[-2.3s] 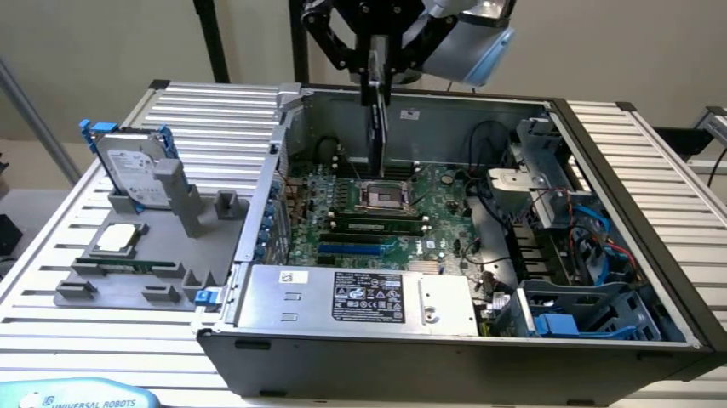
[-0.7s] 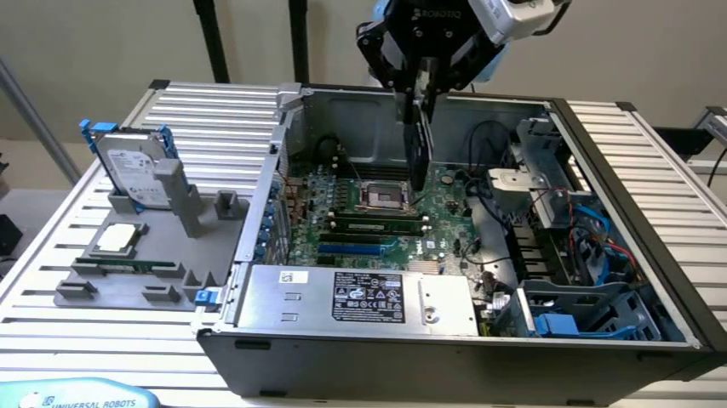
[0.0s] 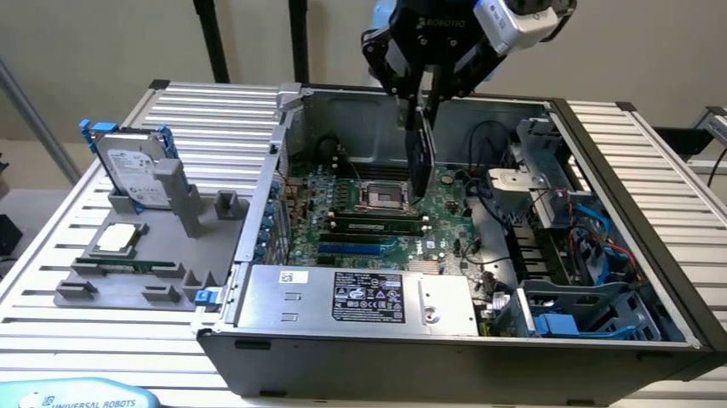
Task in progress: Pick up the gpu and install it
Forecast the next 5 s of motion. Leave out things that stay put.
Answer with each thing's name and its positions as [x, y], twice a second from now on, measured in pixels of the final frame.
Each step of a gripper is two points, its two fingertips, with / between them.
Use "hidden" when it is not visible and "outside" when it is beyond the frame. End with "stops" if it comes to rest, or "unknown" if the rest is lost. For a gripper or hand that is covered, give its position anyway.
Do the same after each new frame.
gripper: [425, 126]/[410, 126] [422, 131]/[407, 131] [420, 134]/[406, 133] [421, 134]/[406, 133] [421, 134]/[406, 133] [420, 134]/[406, 133] [420, 134]/[405, 135] [419, 135]/[405, 137] [418, 137]/[404, 139] stops

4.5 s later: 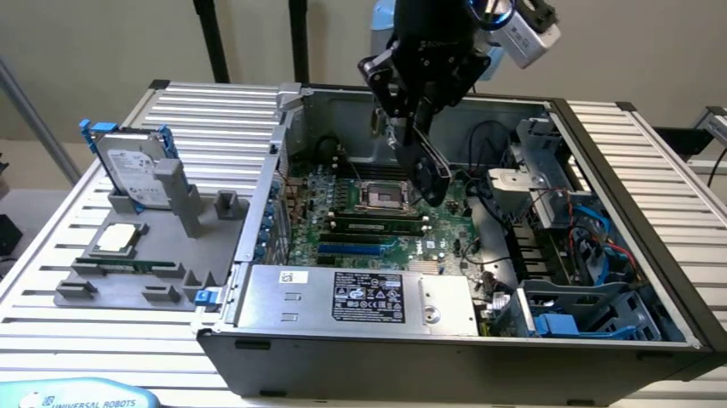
graphics card: [411, 156] [410, 157] [410, 158] [409, 159] [408, 159] [407, 160] [407, 161] [406, 162] [405, 164] [404, 167] [402, 169]
gripper: [417, 138]/[404, 141] [416, 140]/[404, 144] [415, 142]/[403, 146] [414, 144]/[403, 149] [413, 146]/[403, 152] [412, 148]/[403, 154] [411, 150]/[403, 157] [410, 152]/[403, 160] [409, 154]/[404, 162] [408, 157]/[404, 165] [406, 160]/[404, 169]

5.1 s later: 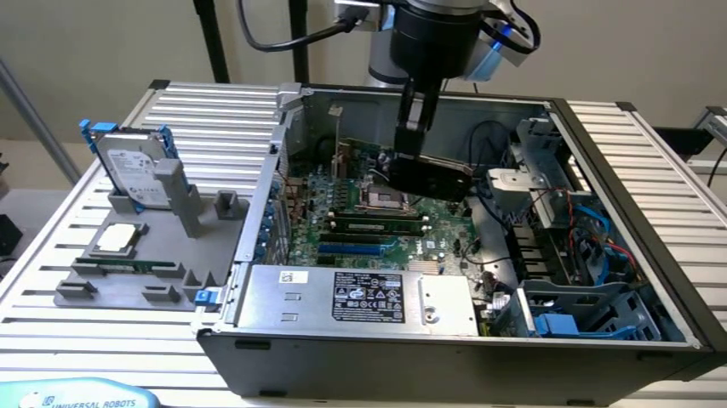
graphics card: [402, 170] [401, 175] [398, 181] [388, 187] [375, 194] [371, 199] [366, 204] [362, 210] [358, 213] [353, 216] [350, 220]
gripper: [406, 161]/[404, 170] [404, 166]/[402, 175] [400, 172]/[399, 182] [391, 179]/[390, 188] [378, 185]/[376, 195] [376, 192]/[375, 202] [375, 198]/[374, 208] [366, 203]/[365, 213] [359, 207]/[358, 217] [356, 210]/[355, 220] [353, 214]/[352, 224]

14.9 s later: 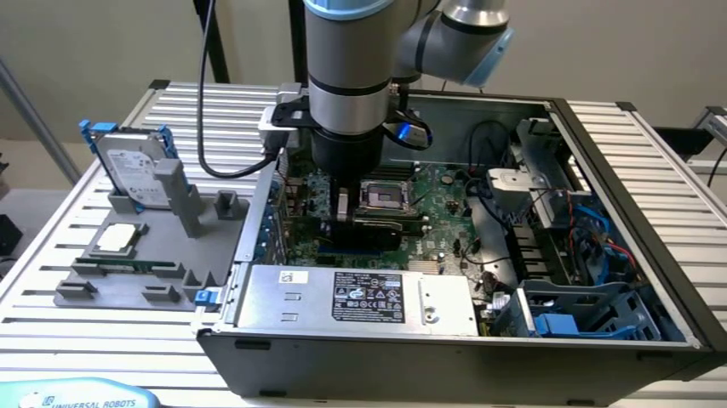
gripper: [345, 225]/[344, 234] [345, 225]/[344, 234] [345, 225]/[344, 234] [345, 225]/[344, 235] [345, 227]/[344, 236] [345, 227]/[344, 236] [345, 223]/[344, 236] [345, 214]/[344, 227] [345, 205]/[344, 219] [345, 209]/[345, 211] [349, 211]/[349, 211]

